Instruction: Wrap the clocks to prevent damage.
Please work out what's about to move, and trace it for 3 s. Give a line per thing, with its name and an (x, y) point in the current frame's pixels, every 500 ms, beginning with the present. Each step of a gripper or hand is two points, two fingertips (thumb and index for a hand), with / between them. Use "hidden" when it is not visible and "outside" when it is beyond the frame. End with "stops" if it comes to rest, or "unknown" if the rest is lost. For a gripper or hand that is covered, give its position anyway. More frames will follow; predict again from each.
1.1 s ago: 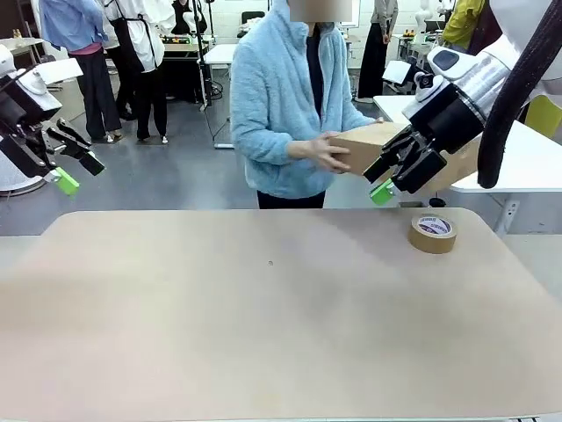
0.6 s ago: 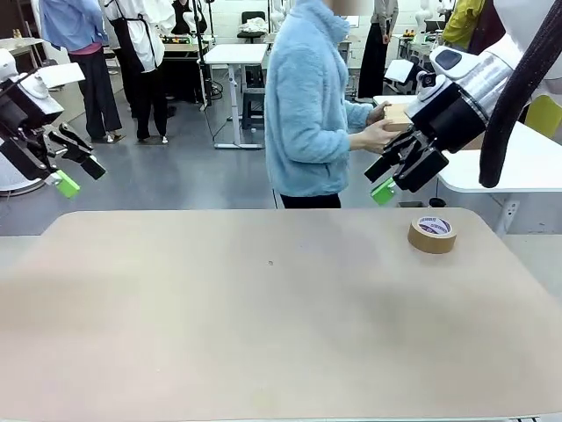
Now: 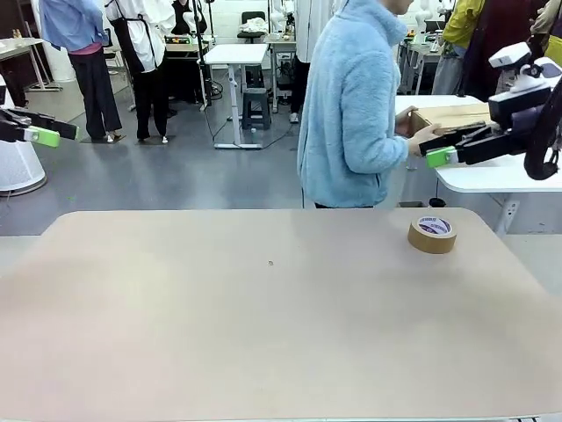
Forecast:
brown cardboard box: (464, 127) (481, 127) (486, 134) (487, 137) stops
hand on the left: (440, 125)/(450, 135) (462, 124)/(481, 135) (473, 127)/(485, 138) (464, 136)/(474, 145) (456, 143)/(465, 151) stops
hand on the right: (414, 107)/(422, 113) (434, 105)/(441, 111) (445, 109)/(451, 114) (442, 116)/(444, 124) (440, 121)/(437, 132) stops
robot's left gripper: (59, 142)/(77, 134) (77, 161)/(91, 154) stops
robot's right gripper: (419, 150)/(426, 160) (428, 160)/(430, 164) stops

